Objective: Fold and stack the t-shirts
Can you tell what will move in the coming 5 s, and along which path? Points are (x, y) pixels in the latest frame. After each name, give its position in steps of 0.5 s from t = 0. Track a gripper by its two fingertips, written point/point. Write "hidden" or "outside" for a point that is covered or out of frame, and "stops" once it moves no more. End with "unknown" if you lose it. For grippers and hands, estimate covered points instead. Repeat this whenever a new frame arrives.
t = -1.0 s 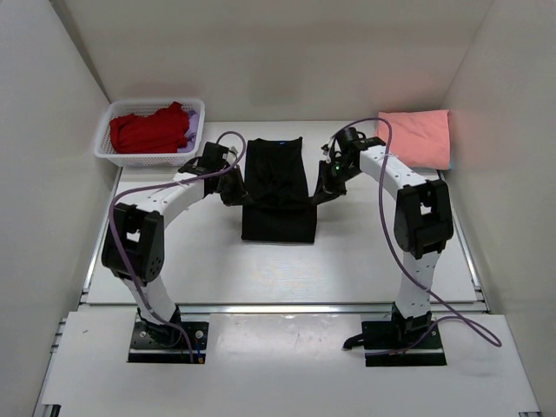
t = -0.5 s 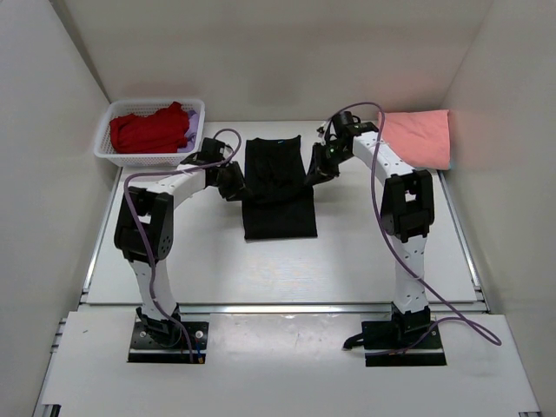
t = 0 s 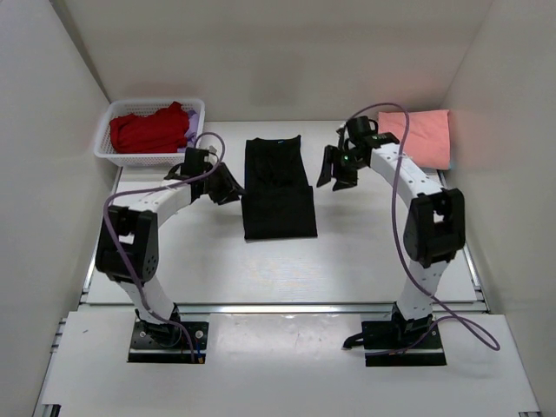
black t-shirt: (278, 189) (278, 189) (278, 191) (275, 209) (280, 239) (283, 235) (283, 219) (278, 211) (278, 211) (278, 211) (299, 198)
robot's left gripper: (240, 197)/(246, 193) (235, 240)/(245, 236) (247, 234)/(252, 231) (243, 253)/(243, 253) (237, 287)/(237, 287) (242, 249)/(242, 249) (244, 191)/(246, 190) (241, 165)/(243, 163) (258, 203)/(259, 203) (260, 207)/(260, 207) (251, 199)/(251, 198)
robot's right gripper: (318, 186)/(332, 189) (307, 237)/(323, 240) (308, 230)/(314, 232) (312, 249)/(313, 250) (319, 295)/(321, 296) (328, 252)/(329, 253) (316, 192)/(320, 194) (313, 184)/(328, 191) (297, 208)/(317, 215) (298, 212)/(300, 214) (313, 199)/(315, 200)

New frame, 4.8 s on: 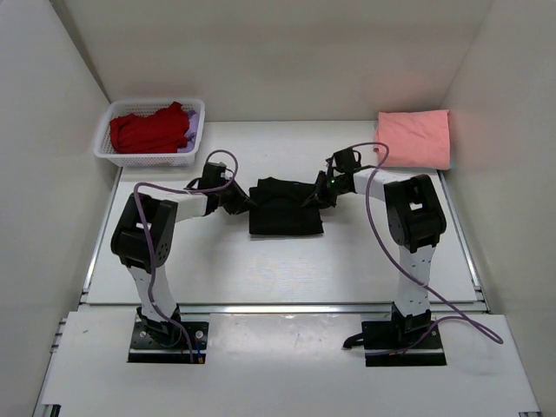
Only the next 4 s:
black t-shirt: (285, 207) (328, 181) (355, 163) (388, 146) (408, 137) (415, 133) stops
robot's left gripper: (255, 206)/(256, 205) (244, 197)/(244, 197) (235, 227)/(235, 227) (238, 236)/(238, 236) (238, 242)/(238, 242) (238, 244)/(238, 244) (230, 248)/(247, 237) (222, 231)/(243, 221) unknown
robot's right gripper: (303, 207)/(305, 208) (344, 173)/(346, 173) (371, 151)/(374, 150) (417, 125)/(420, 125) (428, 135)/(431, 136) (438, 128)/(440, 129) (432, 114)/(463, 120) (399, 123)/(435, 131) unknown

